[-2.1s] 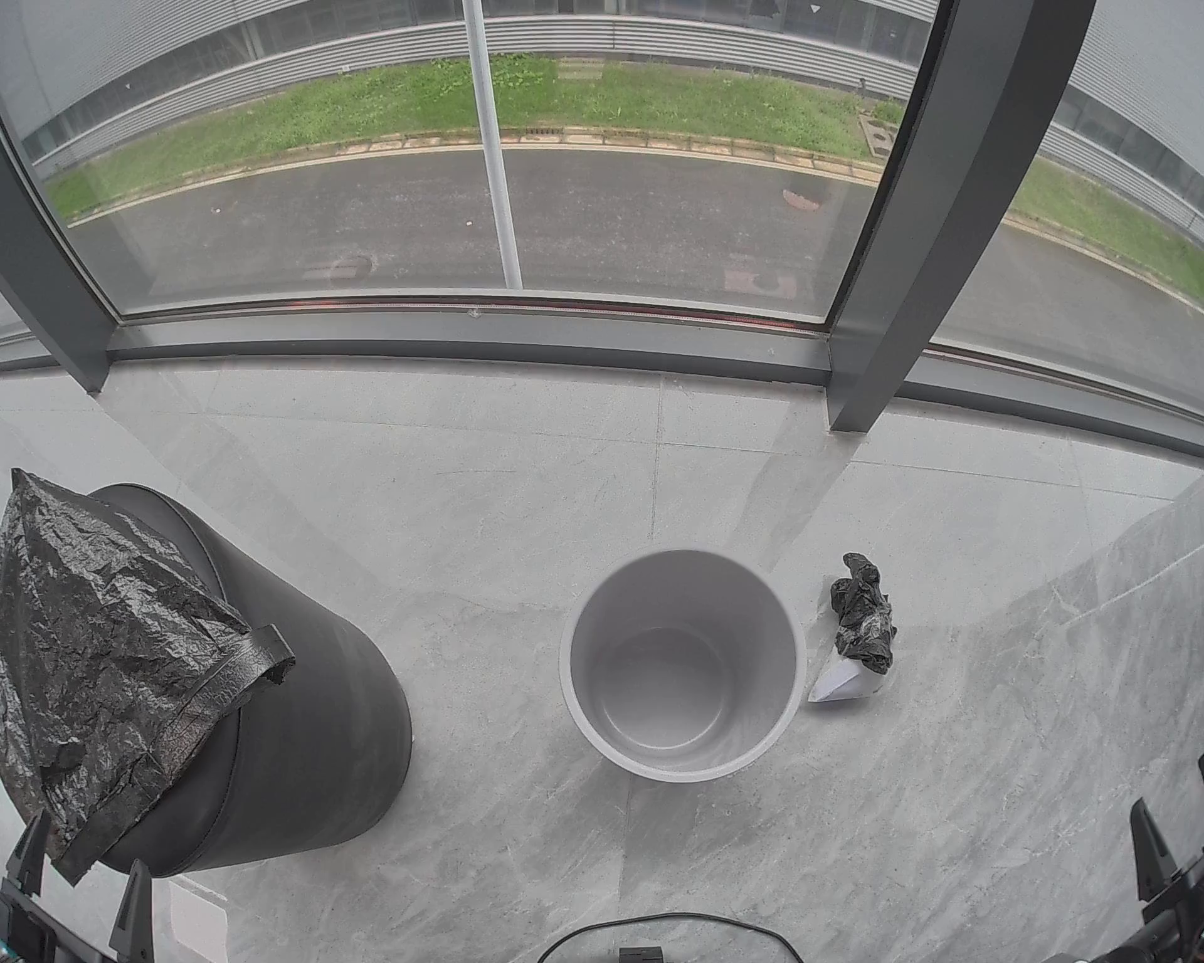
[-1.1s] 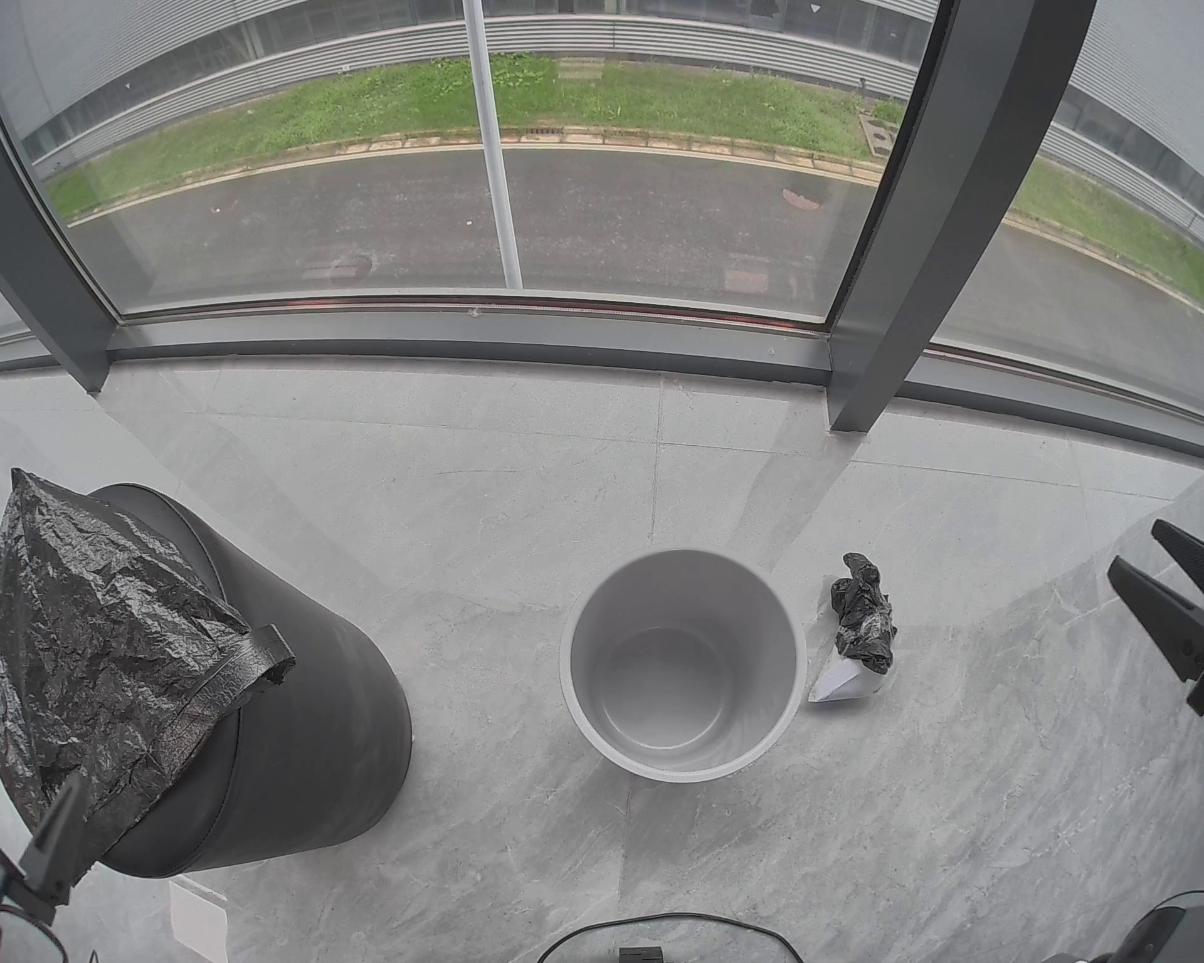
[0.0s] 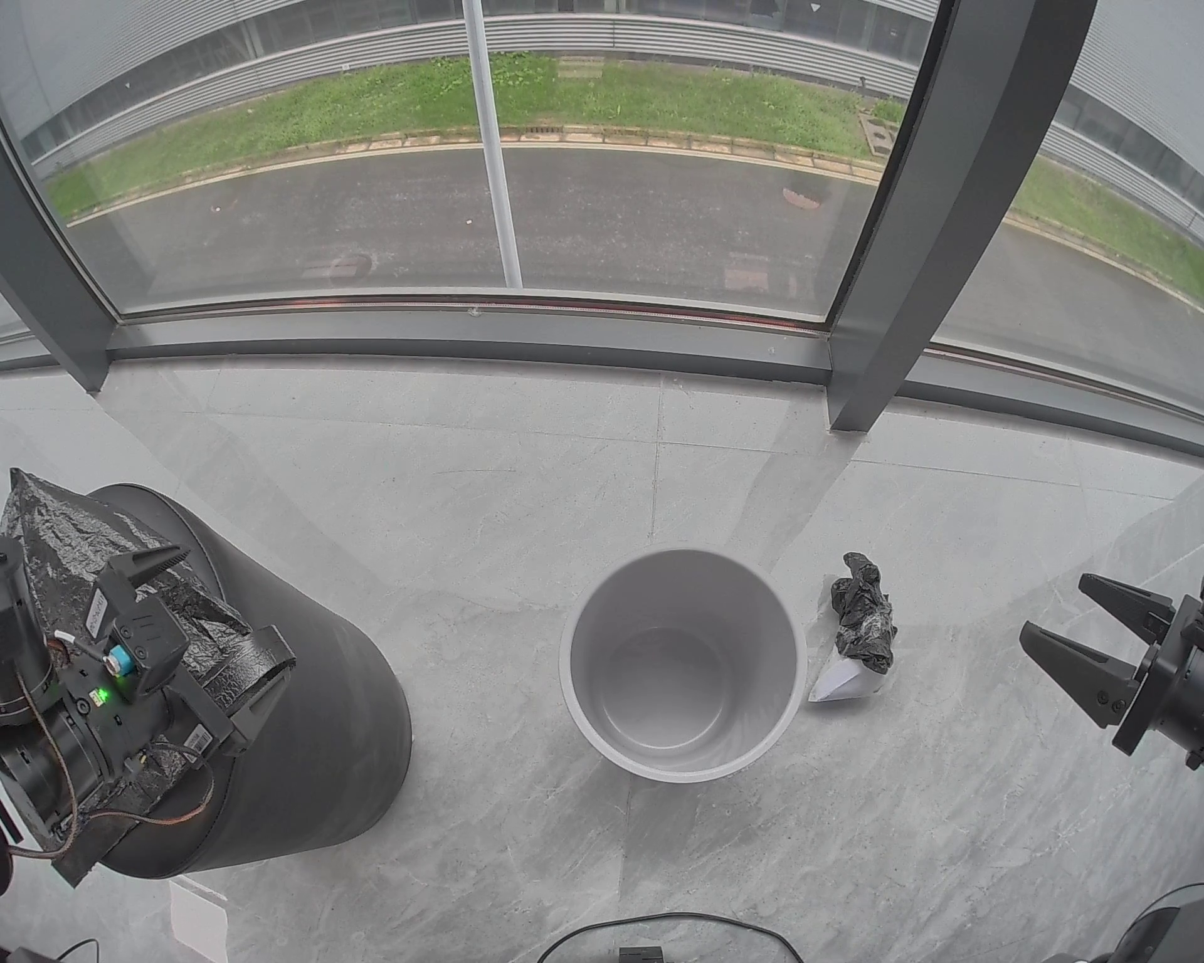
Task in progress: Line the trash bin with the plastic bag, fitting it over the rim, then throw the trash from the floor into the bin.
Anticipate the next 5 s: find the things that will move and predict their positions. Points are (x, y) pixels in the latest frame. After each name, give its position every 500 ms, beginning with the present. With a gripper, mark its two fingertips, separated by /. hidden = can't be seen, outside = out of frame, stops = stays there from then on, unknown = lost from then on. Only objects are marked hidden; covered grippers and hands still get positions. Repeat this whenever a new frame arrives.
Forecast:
black plastic bag: (117, 662) (117, 662) (115, 663) (106, 667) (114, 646) (159, 583) (259, 510) (373, 436) (420, 379) (388, 361) (390, 361)
robot's left gripper: (200, 564)/(290, 678) (200, 569)/(287, 685) (179, 554)/(269, 664) (187, 566)/(248, 638) (212, 585)/(216, 589) (222, 363)/(227, 362) (290, 197)/(294, 192) (415, 129)/(419, 121) (431, 94)/(434, 85) (431, 81)/(433, 70) (476, 102)/(479, 90)
robot's right gripper: (1029, 631)/(1083, 586) (1029, 637)/(1083, 591) (1031, 639)/(1085, 592) (1031, 642)/(1085, 595) (1032, 640)/(1085, 592) (1008, 549)/(1074, 521) (749, 517)/(863, 489) (624, 604)/(747, 565) (536, 674)/(662, 621) (486, 670)/(609, 620) (459, 653)/(588, 603)

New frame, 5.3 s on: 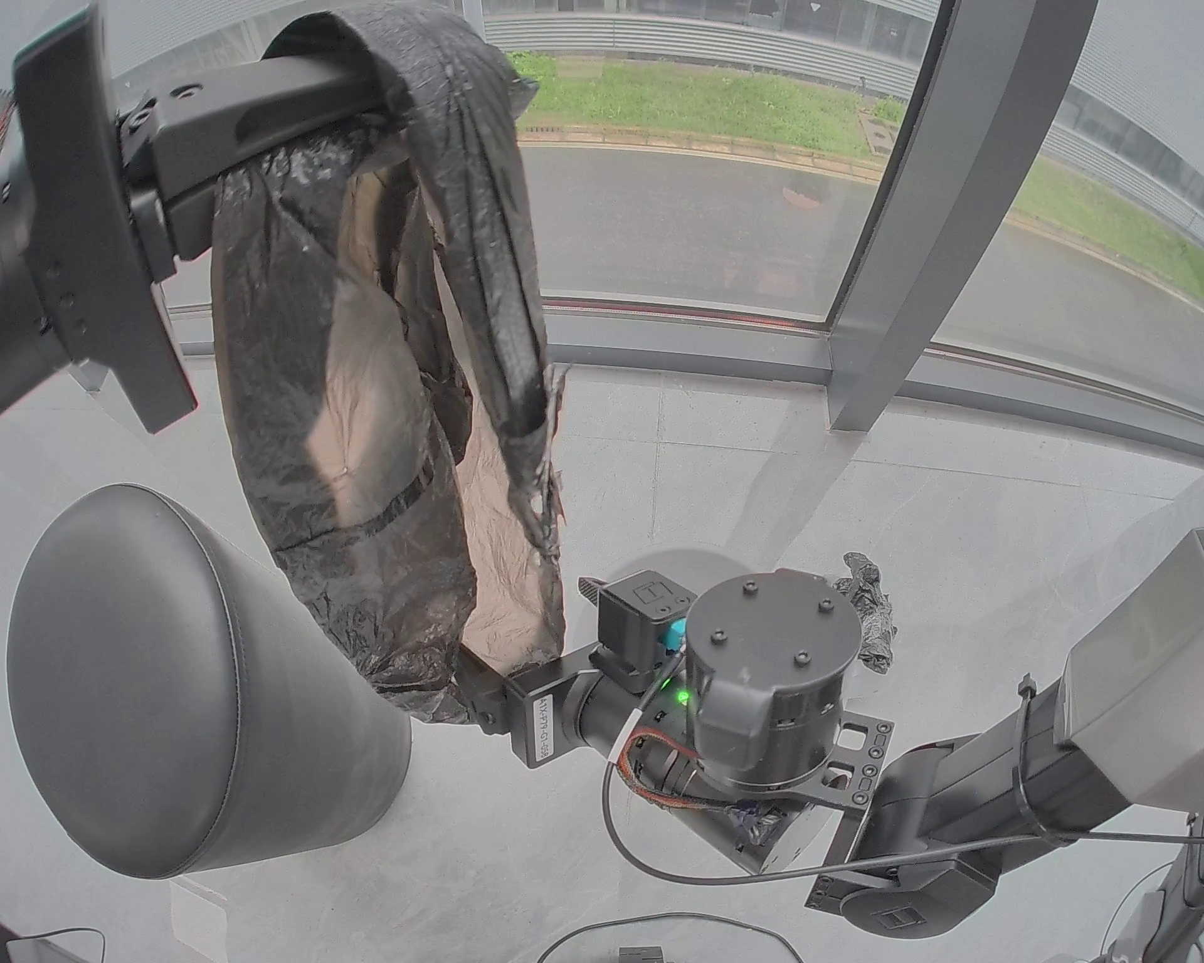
black plastic bag: (391, 361) (388, 376) (457, 489) (579, 649) (609, 669) (649, 691) (696, 711) (722, 713) (783, 730) (772, 726) (744, 713)
robot's left gripper: (476, 106)/(478, 94) (461, 109)/(463, 97) (424, 271)/(426, 262) (457, 541)/(457, 537) (514, 734)/(514, 733) (554, 759)/(554, 759) (590, 755)/(590, 755) (648, 805)/(649, 805) (712, 854)/(714, 854) (752, 857)/(753, 858) (703, 805)/(704, 804)
robot's right gripper: (451, 641)/(579, 593) (513, 638)/(519, 636) (615, 689)/(620, 686) (761, 682)/(765, 680) (810, 644)/(814, 642) (835, 647)/(840, 645) (881, 664)/(885, 662) (871, 671)/(876, 669) (927, 683)/(931, 680) (912, 686)/(916, 684) (788, 656)/(793, 654)

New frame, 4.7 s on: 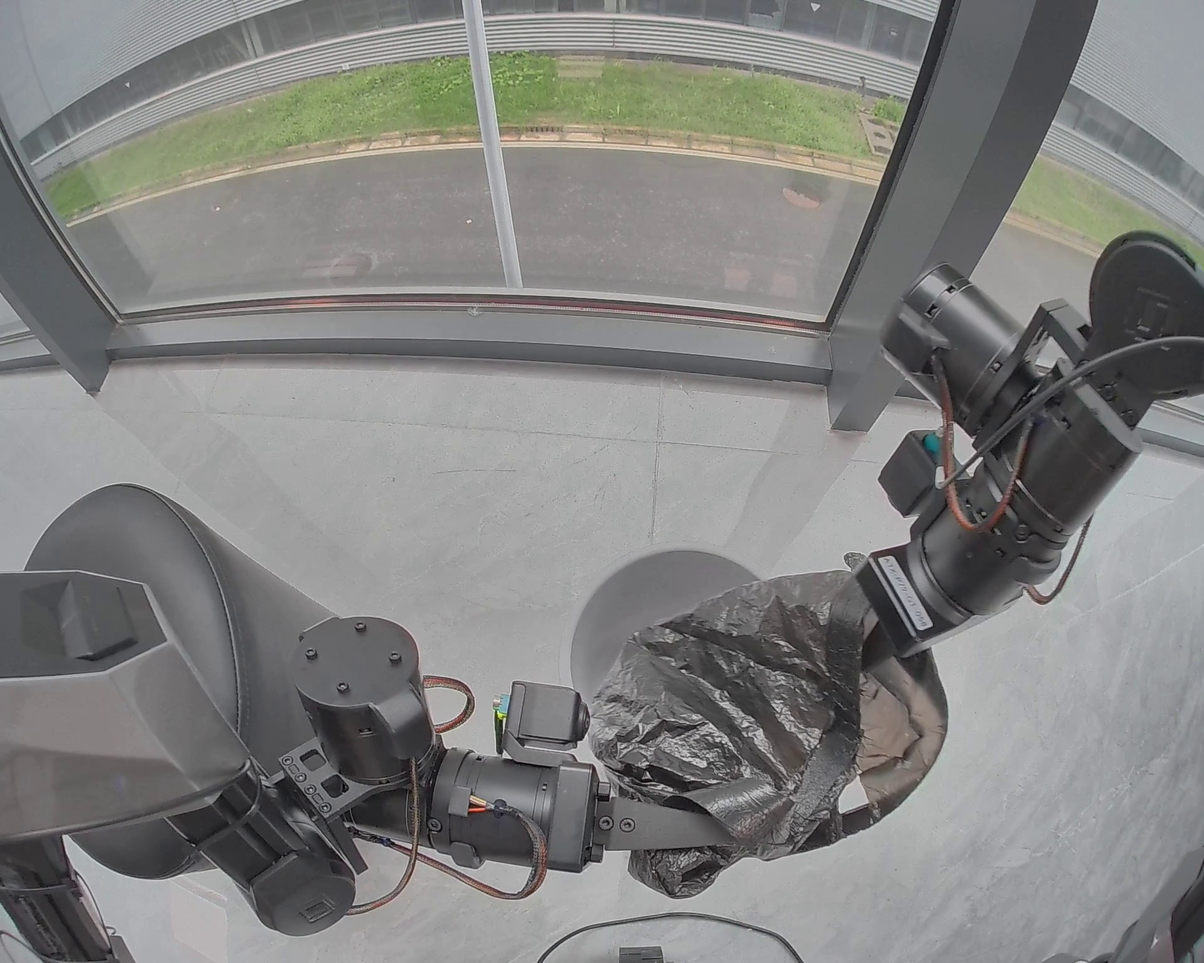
black plastic bag: (768, 724) (728, 706) (689, 688) (677, 684) (677, 684) (695, 688) (708, 694) (713, 705) (698, 702) stops
robot's left gripper: (741, 841)/(742, 841) (685, 795)/(686, 794) (663, 765)/(664, 764) (625, 701)/(626, 700) (575, 665)/(578, 665) (602, 716)/(606, 716) (612, 719)/(616, 719) (614, 719)/(617, 718) (597, 694)/(601, 693) (587, 683)/(590, 682) (582, 676)/(585, 675)
robot's right gripper: (860, 666)/(865, 665) (788, 672)/(793, 671) (758, 649)/(762, 648) (738, 659)/(742, 658) (742, 662)/(746, 661) (790, 674)/(794, 673) (813, 699)/(817, 698) (814, 699)/(818, 698) (793, 680)/(797, 679) (802, 659)/(806, 659) (800, 644)/(804, 644)

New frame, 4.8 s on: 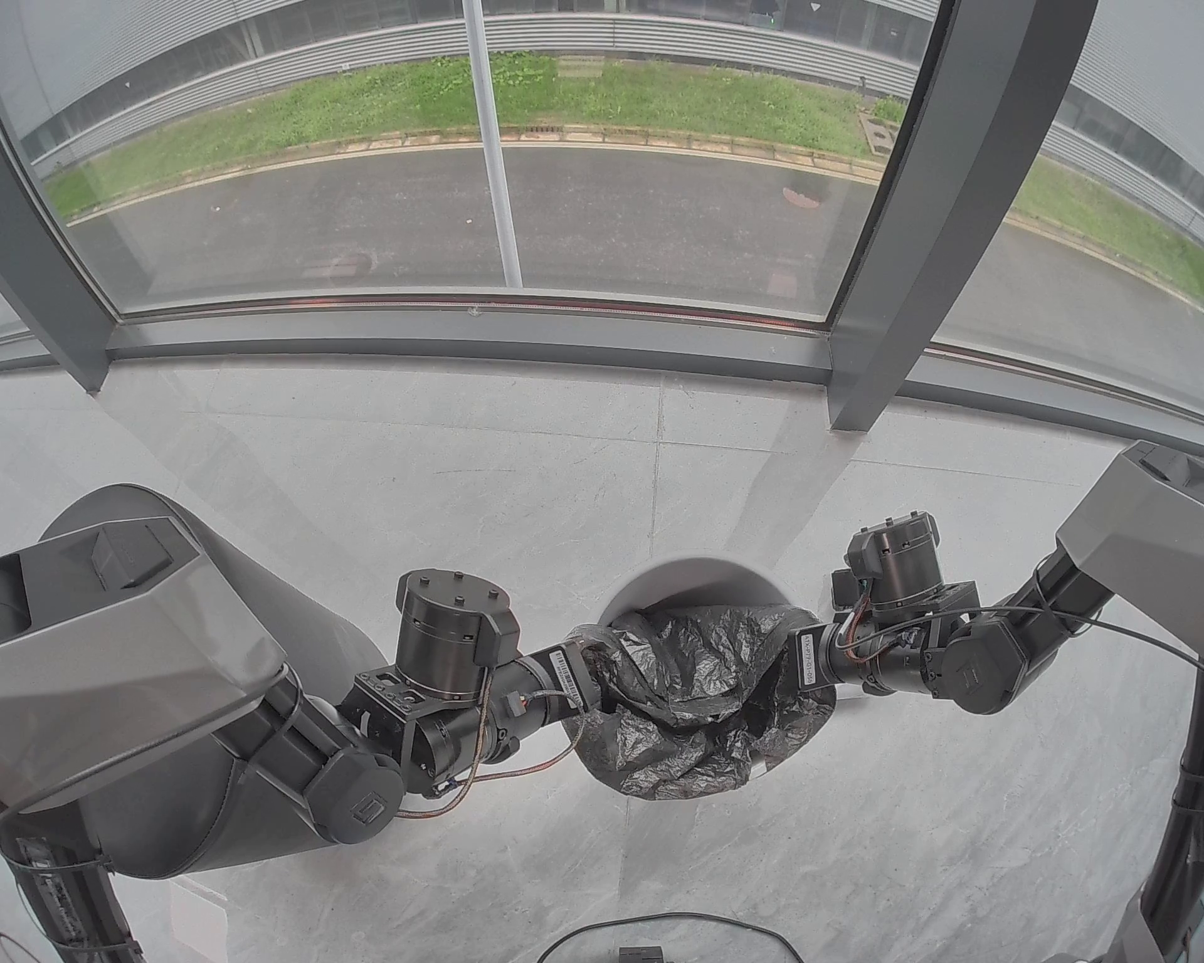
robot's left gripper: (581, 676)/(585, 675) (582, 677)/(585, 676) (582, 678)/(585, 677) (585, 673)/(588, 672) (586, 655)/(589, 654) (586, 645)/(589, 644) stops
robot's right gripper: (798, 649)/(802, 648) (806, 641)/(810, 641) (816, 651)/(821, 650) (796, 637)/(880, 621) (735, 625)/(822, 586) (708, 692)/(791, 642) (709, 719)/(789, 661) (688, 712)/(764, 650) (677, 718)/(752, 658) (717, 674)/(720, 672) (736, 627)/(740, 625)

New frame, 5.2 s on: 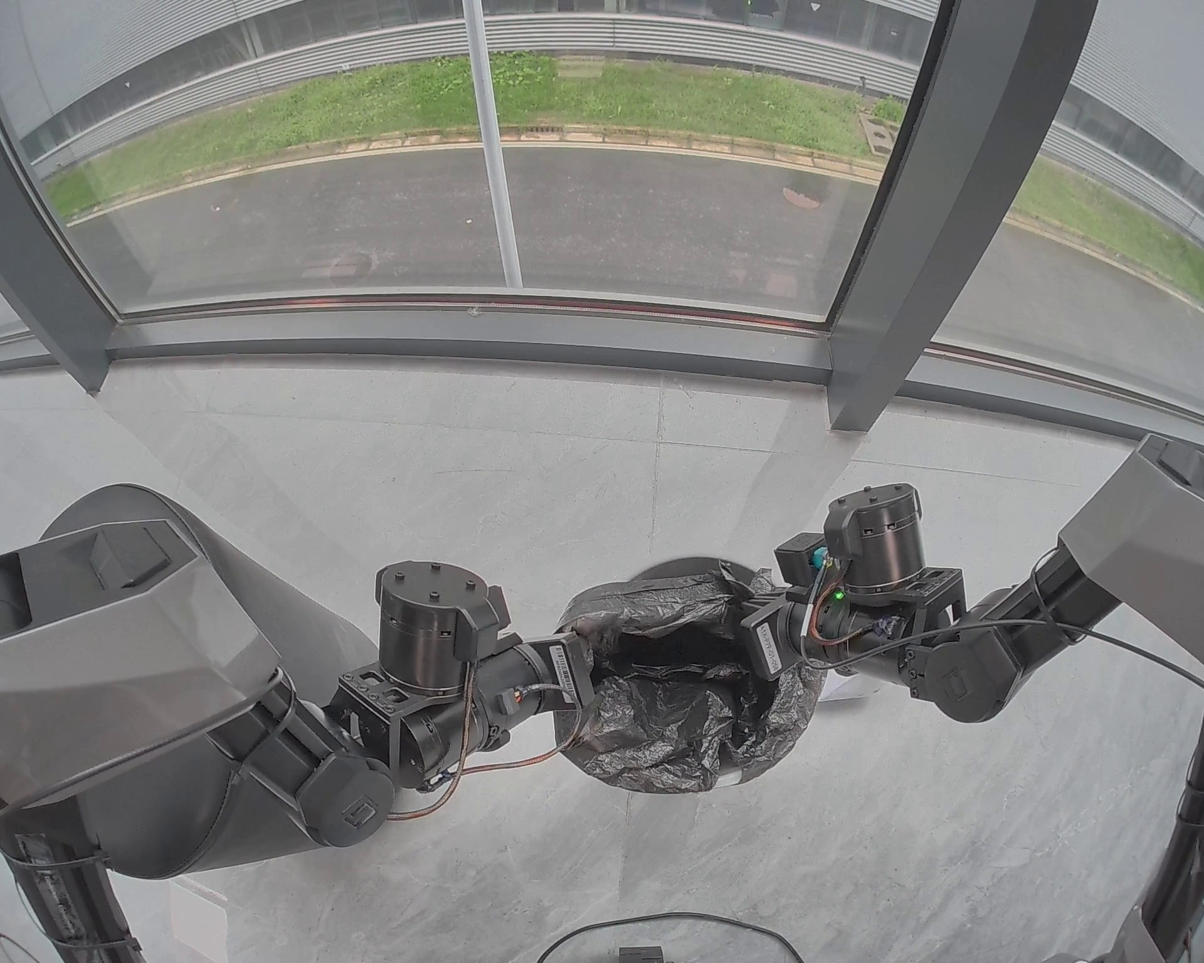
black plastic bag: (687, 679) (688, 672) (690, 664) (690, 660) (686, 660) (685, 660) (686, 661) (688, 660) (692, 656) stops
robot's left gripper: (581, 652)/(585, 651) (572, 645)/(575, 645) (572, 618)/(575, 618) (583, 612)/(585, 611) (575, 606)/(578, 605) (571, 610)/(574, 609) (576, 625)/(579, 625) (578, 634)/(581, 634) (558, 639)/(601, 630) (554, 648)/(629, 630) (536, 650)/(611, 628)
robot's right gripper: (749, 609)/(752, 606) (760, 579)/(763, 577) (762, 557)/(766, 555) (756, 551)/(759, 550) (752, 544)/(756, 543) (752, 534)/(756, 533) (752, 536)/(756, 534) (748, 535)/(768, 529) (714, 543)/(799, 519) (716, 532)/(802, 510) (722, 528)/(809, 510)

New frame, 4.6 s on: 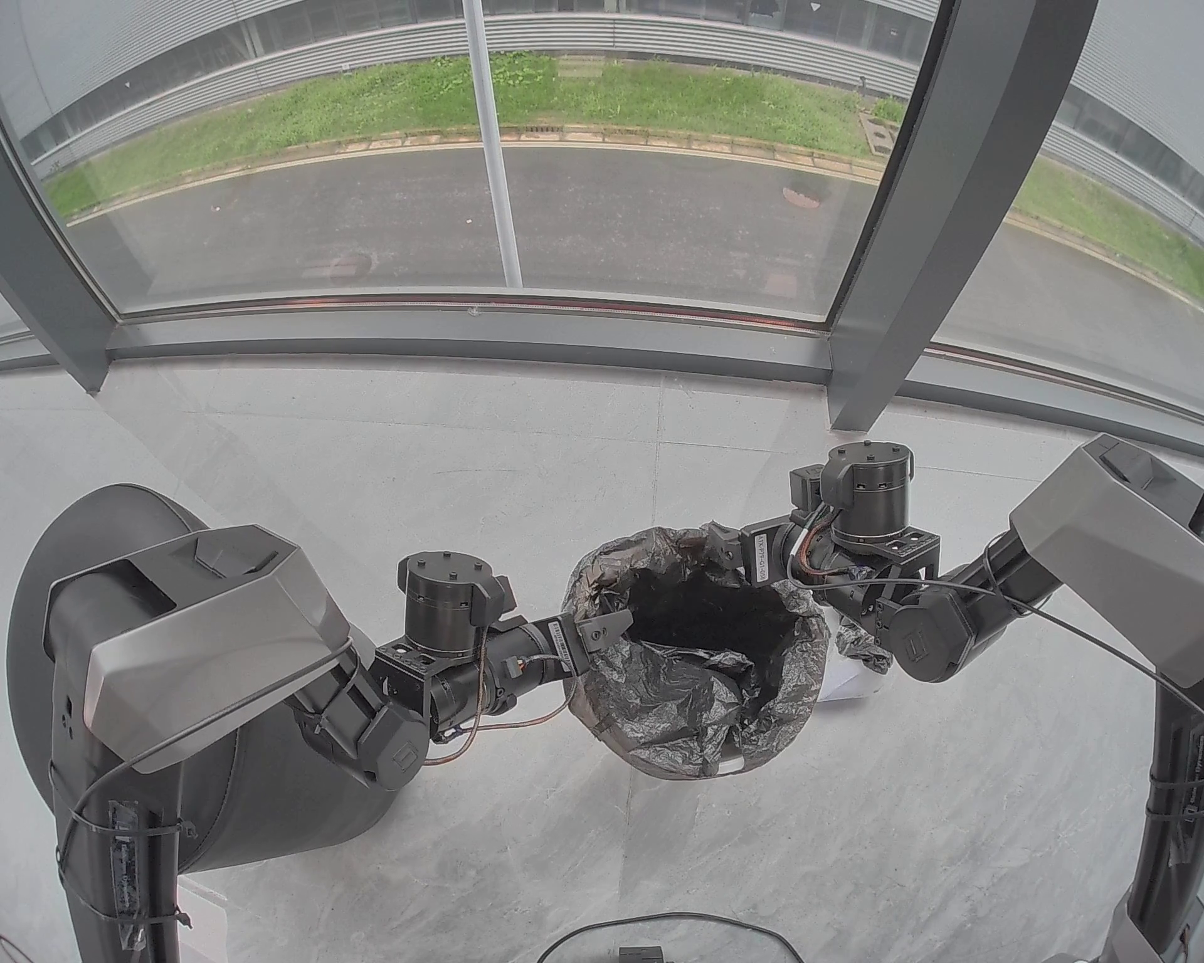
robot's left gripper: (551, 647)/(626, 629) (530, 654)/(605, 629) (505, 680)/(579, 656) (494, 680)/(565, 656) (490, 683)/(560, 661) (482, 680)/(558, 656) (608, 711)/(699, 698) (674, 719)/(767, 734) (656, 686)/(736, 757) (623, 674)/(696, 738) (621, 681)/(695, 743)
robot's right gripper: (716, 532)/(802, 510) (723, 528)/(810, 511) (724, 527)/(811, 511) (724, 530)/(811, 513) (727, 530)/(814, 514) (731, 535)/(817, 522) (730, 530)/(817, 518) (729, 530)/(816, 518) (732, 534)/(818, 523) stops

